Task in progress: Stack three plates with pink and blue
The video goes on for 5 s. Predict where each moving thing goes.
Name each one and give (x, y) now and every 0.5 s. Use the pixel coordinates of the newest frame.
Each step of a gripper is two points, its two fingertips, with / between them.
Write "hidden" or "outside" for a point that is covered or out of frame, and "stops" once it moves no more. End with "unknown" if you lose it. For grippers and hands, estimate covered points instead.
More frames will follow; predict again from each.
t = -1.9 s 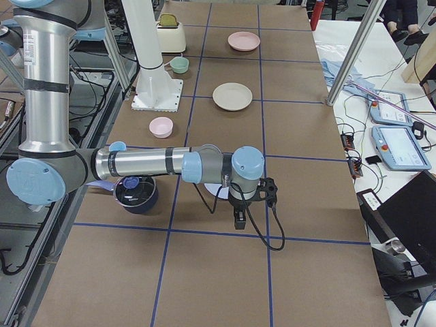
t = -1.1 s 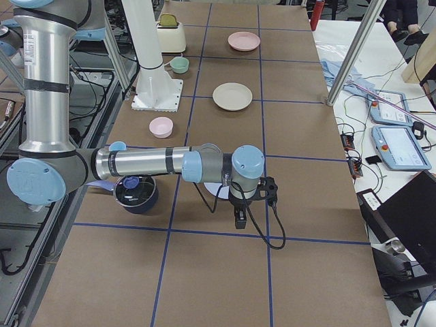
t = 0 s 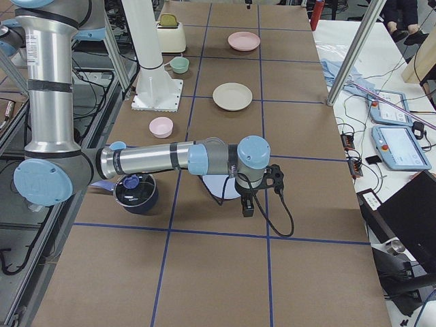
pink plate: (244, 41) (244, 41) (244, 41) (245, 41) (249, 40) (253, 40) (259, 44) (267, 61) (259, 72) (248, 82) (240, 89)
robot's left gripper: (251, 4)/(249, 9) (246, 20)/(246, 24) (245, 29)/(245, 33) (246, 34)/(246, 35) (245, 34)/(245, 34) (246, 31)/(246, 32) (259, 34)/(260, 34) (262, 53)/(263, 53) (256, 68)/(256, 68) (243, 70)/(243, 70) (229, 79)/(229, 79)
robot's right gripper: (242, 189)/(245, 212) (243, 186)/(247, 209) (244, 185)/(247, 208) (245, 184)/(248, 207) (245, 183)/(248, 206) (245, 182)/(249, 205) (246, 178)/(250, 201) (248, 171)/(250, 194) (247, 166)/(247, 188) (245, 165)/(245, 186) (244, 164)/(244, 185)

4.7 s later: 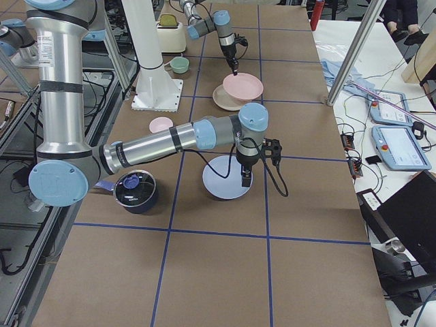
pink plate: (243, 87) (238, 91) (232, 95) stops
light blue plate: (227, 177) (227, 177) (227, 177) (227, 177) (227, 177) (227, 177) (226, 174) (225, 164) (223, 154) (234, 112) (234, 98)
robot's left gripper: (235, 75)/(236, 75) (228, 79)/(228, 79) (227, 79)/(228, 79) (227, 73)/(231, 77) (234, 58)/(238, 62) (237, 54)/(241, 58) (237, 53)/(241, 56) (237, 52)/(241, 55) (239, 50)/(243, 54) (249, 37)/(249, 44) (253, 28)/(251, 35)
robot's right gripper: (244, 165)/(245, 185) (244, 164)/(244, 185) (244, 164)/(244, 184) (244, 163)/(244, 183) (238, 171)/(239, 190) (230, 187)/(230, 206) (225, 192)/(225, 209) (223, 197)/(223, 201) (221, 171)/(221, 172) (231, 128)/(231, 129) (236, 96)/(236, 97)

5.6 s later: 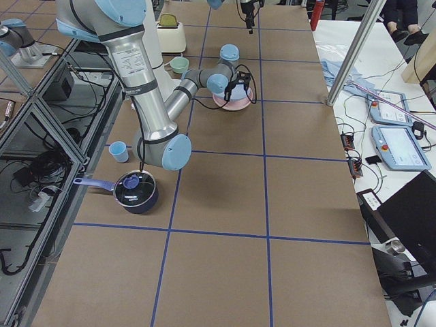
robot's left gripper: (253, 26)/(251, 34) (253, 27)/(251, 34) (253, 27)/(252, 34) (254, 27)/(252, 34) (254, 24)/(252, 31) (257, 9)/(252, 16) outside/(254, 7) outside/(254, 6) outside/(250, 3) outside outside
robot's right gripper: (228, 100)/(228, 101) (229, 101)/(229, 102) (231, 102)/(231, 103) (233, 97)/(232, 105) (239, 91)/(238, 105) (251, 111)/(256, 125) (256, 139)/(260, 155) (264, 163)/(266, 181) (255, 190)/(255, 212) (245, 198)/(243, 221) (236, 206)/(235, 229)

